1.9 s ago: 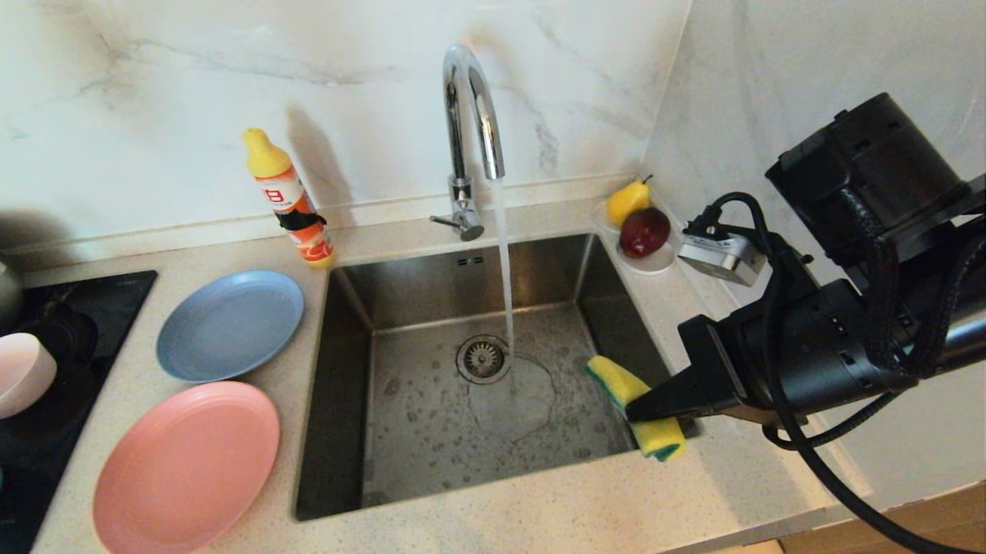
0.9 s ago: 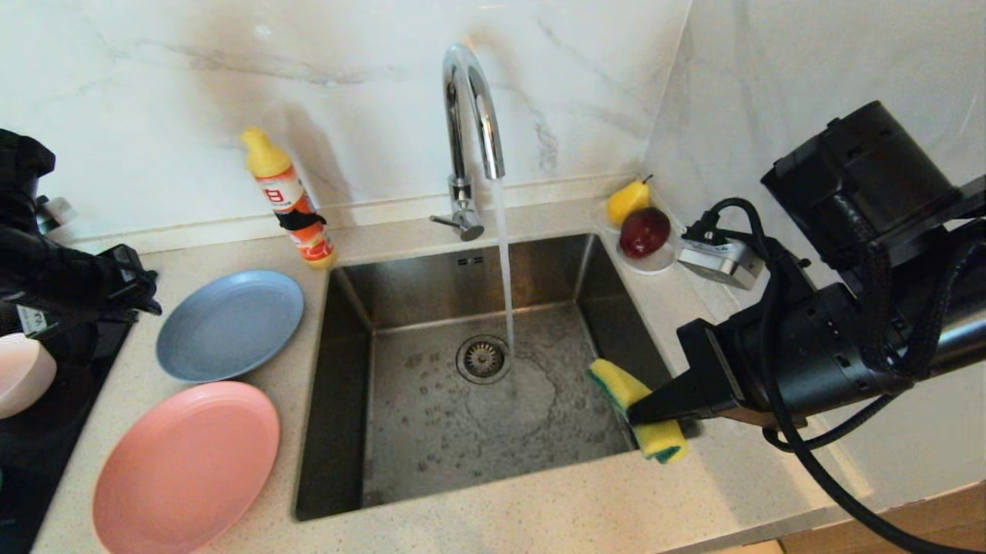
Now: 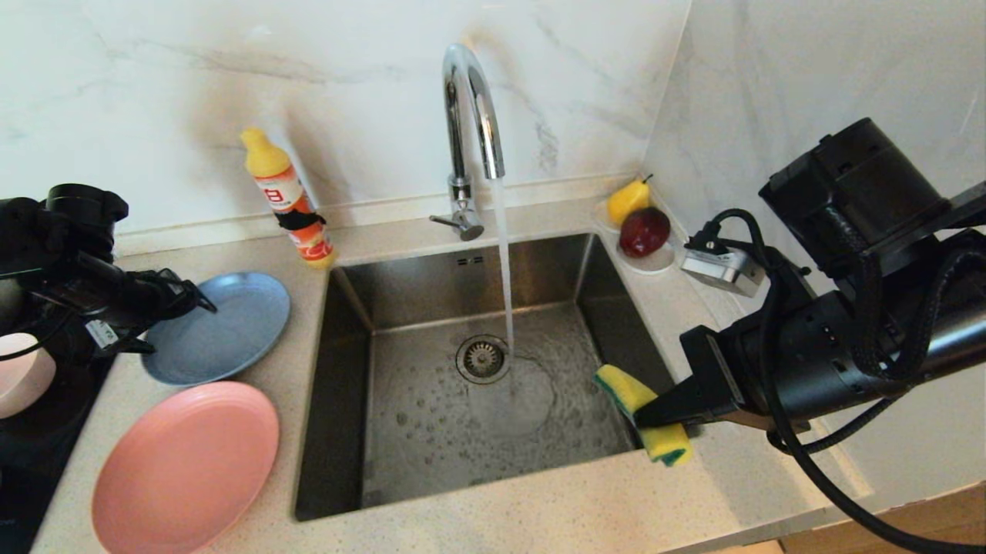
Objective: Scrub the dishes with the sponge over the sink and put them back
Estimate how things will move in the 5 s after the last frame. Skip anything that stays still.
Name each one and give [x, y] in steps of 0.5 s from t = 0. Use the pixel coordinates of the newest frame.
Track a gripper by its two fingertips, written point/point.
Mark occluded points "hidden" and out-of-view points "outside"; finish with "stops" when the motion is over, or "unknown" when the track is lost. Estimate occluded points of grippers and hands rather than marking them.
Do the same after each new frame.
blue plate: [216, 328] [208, 329] [208, 329] [208, 329] [212, 327] [220, 323] [227, 319] [218, 309] [197, 287] [160, 228] [183, 189]
robot's left gripper: [143, 351]/[203, 310] [139, 351]/[203, 305] [95, 329]/[169, 280] [108, 365]/[177, 313] [126, 372]/[189, 318] [128, 375]/[190, 322] [148, 358]/[173, 338] [155, 349]/[156, 348] [119, 320]/[120, 319] [59, 263]/[60, 262] [55, 211]/[56, 210]

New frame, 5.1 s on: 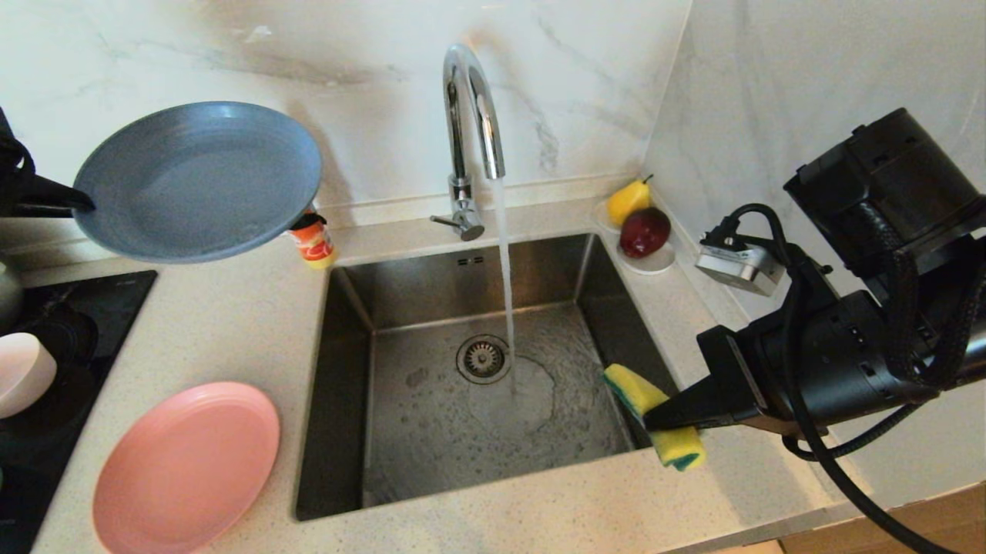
blue plate: [197, 182] [294, 256] [397, 283] [460, 295] [489, 315] [490, 331] [438, 315] [395, 300] [380, 301] [385, 321] [401, 350]
yellow and green sponge: [653, 419] [656, 419] [658, 417] [665, 417] [668, 419] [669, 423] [661, 430] [655, 438] [646, 441] [629, 438] [595, 448]
robot's left gripper: [75, 209]/[76, 208] [179, 263]/[180, 263] [304, 281]/[305, 281] [380, 290]/[381, 290] [419, 308]/[420, 308] [425, 329]/[426, 329] [360, 308]/[361, 308] [311, 285]/[312, 285] [296, 275]/[298, 276] [300, 296]/[301, 296] [311, 332]/[312, 332]
robot's right gripper: [655, 420]/[657, 420] [657, 420]/[658, 420] [658, 419]/[659, 420] [666, 420]/[668, 420] [669, 420]/[671, 421] [671, 424]/[672, 424] [661, 427]/[662, 427] [656, 442]/[657, 443] [651, 449]/[652, 449] [628, 433]/[629, 434] [603, 444]/[605, 444]

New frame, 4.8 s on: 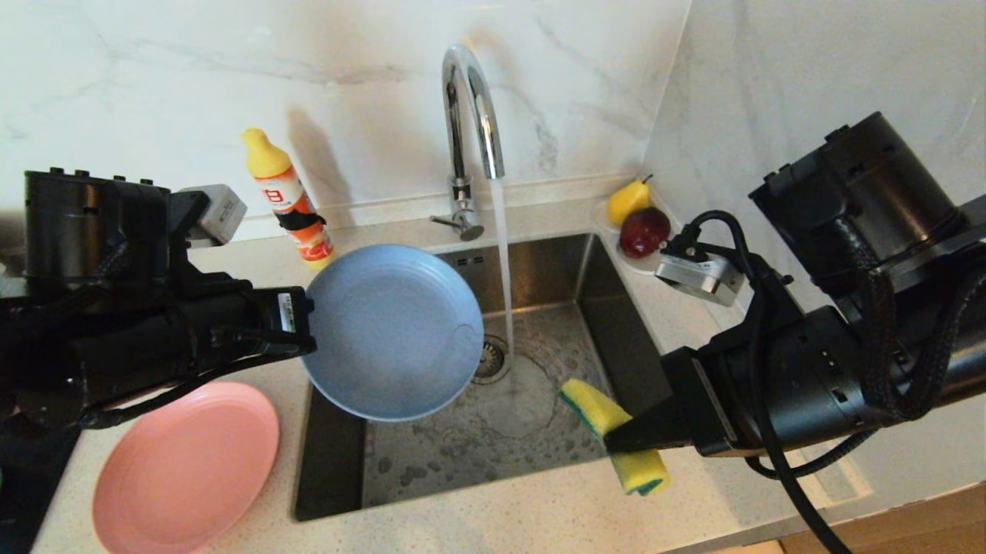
blue plate: [390, 332] [417, 378] [447, 412] [469, 430] [467, 445] [469, 450] [471, 455] [472, 461] [470, 471] stops
yellow and green sponge: [615, 439] [566, 463] [515, 487] [473, 509] [448, 522] [448, 516] [458, 497] [476, 460] [471, 437] [470, 432] [479, 462]
robot's left gripper: [302, 305]/[303, 305] [322, 361]/[323, 361] [350, 376]/[351, 376] [370, 388]/[371, 388] [370, 398]/[371, 398] [374, 403]/[375, 403] [377, 416]/[378, 416] [375, 415]/[376, 415] [374, 426]/[375, 427] stops
robot's right gripper: [615, 440]/[616, 440] [577, 461]/[579, 461] [507, 488]/[508, 488] [469, 506]/[471, 506] [444, 518]/[446, 518] [444, 524]/[446, 524] [465, 481]/[467, 481] [488, 449]/[490, 449] [488, 411]/[490, 411] [463, 422]/[465, 422] [462, 465]/[464, 465]

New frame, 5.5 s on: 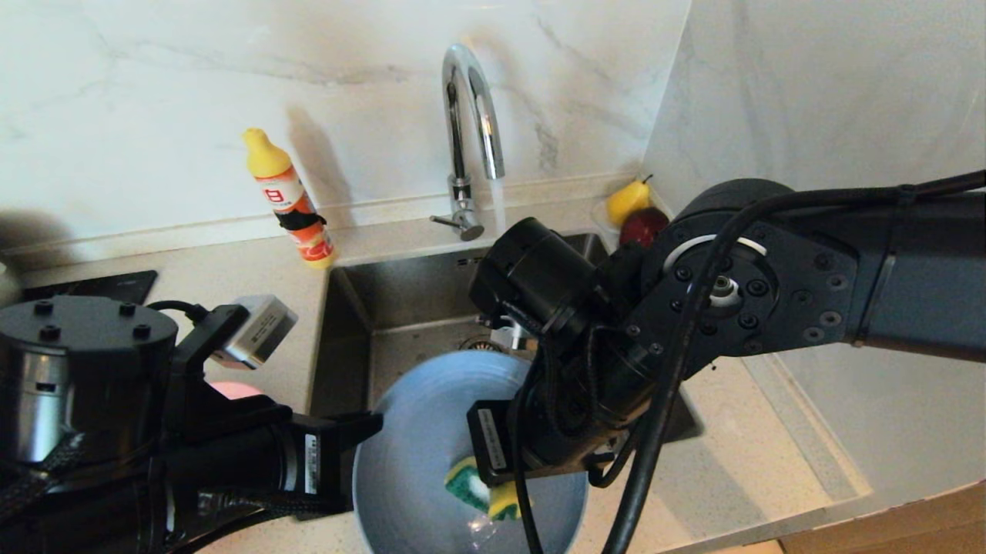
blue plate: [470, 466] [470, 461] [469, 463] [466, 471] [464, 472] [464, 469] [464, 468] [455, 455] [475, 401] [502, 358] [515, 346]
yellow and green sponge: [488, 491] [517, 463] [528, 420] [498, 414] [479, 458] [494, 502] [538, 463] [561, 365] [627, 315] [667, 318] [673, 345]
robot's left gripper: [373, 420]/[374, 421] [371, 417]/[372, 417] [370, 420]/[371, 420] [368, 423]/[369, 424] [369, 423]/[370, 423] [366, 419]/[367, 419] [365, 419]/[366, 419] [359, 414]/[359, 414] [388, 376]/[389, 376] [434, 331]/[435, 331] [450, 324]/[451, 324]
robot's right gripper: [495, 476]/[497, 476] [524, 456]/[526, 456] [536, 409]/[538, 409] [505, 396]/[507, 396] [469, 440]/[471, 440] [502, 496]/[504, 495] [548, 455]/[549, 454] [560, 355]/[562, 355] [637, 298]/[639, 299] [671, 322]/[673, 322] [676, 345]/[677, 345]

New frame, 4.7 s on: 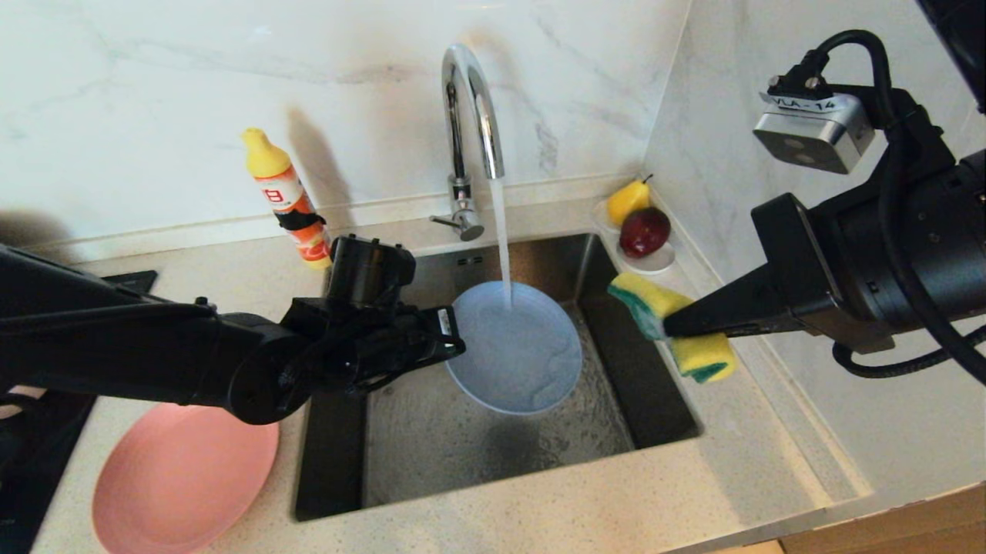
blue plate: [512, 348] [514, 344] [476, 335] [416, 324] [366, 299] [353, 292] [340, 290] [327, 302] [304, 313] [245, 318] [188, 317]
yellow and green sponge: [672, 328] [673, 353] [665, 366] [644, 380] [642, 400] [640, 403] [639, 405] stops
robot's left gripper: [441, 328]/[442, 328] [449, 324]/[450, 324] [411, 316]/[412, 316] [340, 302]/[341, 302] [284, 267]/[285, 267] [260, 249]/[261, 249] [254, 254]/[256, 254] [245, 250]/[246, 250] [217, 300]/[218, 300] [144, 313]/[145, 313] [70, 329]/[71, 328]
robot's right gripper: [674, 327]/[675, 328] [676, 352]/[677, 353] [671, 365]/[673, 365] [645, 380]/[647, 380] [644, 400]/[645, 400] [640, 402]/[641, 402] [641, 403]/[643, 403] [645, 405]/[647, 406] stops

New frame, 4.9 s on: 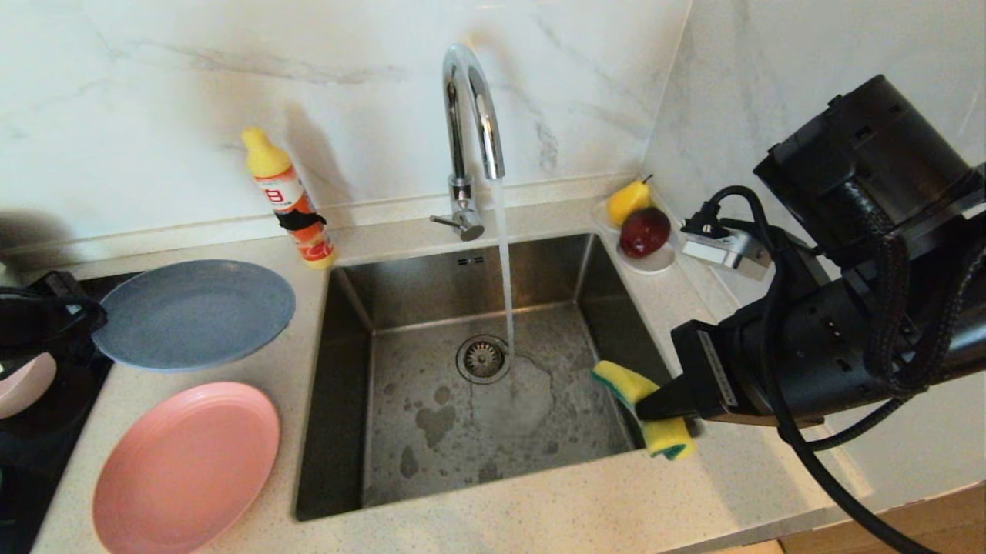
blue plate: [193, 315] [177, 321] [162, 326] [167, 323] stops
yellow and green sponge: [642, 411] [643, 413] [644, 415] [644, 417] [644, 417] [648, 414] [652, 410] [666, 413] [675, 417] [674, 423] [673, 425]
robot's left gripper: [86, 324]/[87, 323] [44, 344]/[45, 343] [65, 349]/[66, 349] [73, 345]/[74, 344] [78, 340]/[78, 340] [58, 349]/[90, 319] [17, 346]/[63, 310] [41, 451]/[42, 450] [36, 505]/[71, 490] [38, 537]/[111, 500] [44, 545]/[127, 498]
robot's right gripper: [646, 410]/[648, 410] [647, 414]/[648, 414] [647, 415]/[649, 415] [646, 416]/[648, 416] [647, 416]/[649, 416] [649, 415]/[651, 415] [655, 410]/[657, 410] [671, 411]/[673, 411] [679, 418]/[681, 418] [678, 422]/[679, 422] [678, 426]/[680, 426]

